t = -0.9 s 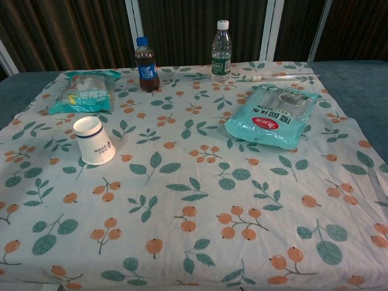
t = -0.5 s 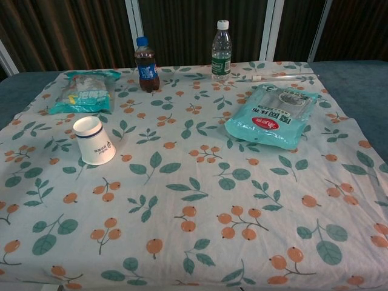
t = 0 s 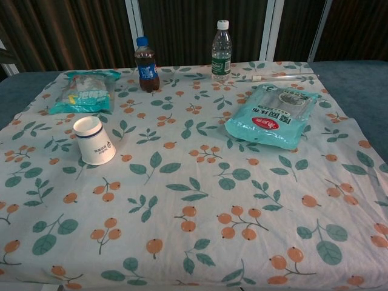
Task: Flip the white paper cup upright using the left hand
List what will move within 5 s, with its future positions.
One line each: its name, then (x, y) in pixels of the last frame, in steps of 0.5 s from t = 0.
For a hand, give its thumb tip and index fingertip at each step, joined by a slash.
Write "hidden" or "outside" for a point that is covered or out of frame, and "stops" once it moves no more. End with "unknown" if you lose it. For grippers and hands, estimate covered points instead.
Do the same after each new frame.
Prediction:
white paper cup: (94, 141) (94, 141) (94, 141) (95, 141) (100, 138) (106, 129) (93, 137) (94, 141) (97, 138) stops
left robot hand: (0, 112)/(16, 61) (63, 129)/(104, 86) (81, 140)/(123, 110) (80, 146)/(117, 124) (89, 139)/(111, 125) (94, 133)/(112, 117) (80, 140)/(99, 120) (72, 143)/(97, 111) (80, 145)/(112, 112) (92, 149)/(125, 120) (95, 147)/(119, 126)

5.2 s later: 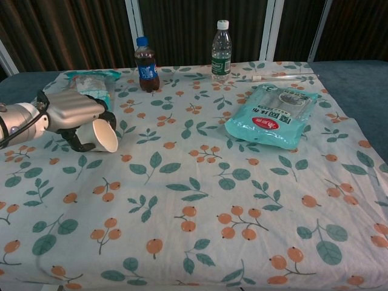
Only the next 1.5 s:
white paper cup: (95, 135) (102, 124) (90, 126) (84, 130)
left robot hand: (95, 145)/(115, 129) (102, 129)/(116, 111) (88, 128)/(98, 99) (76, 122)/(84, 83)

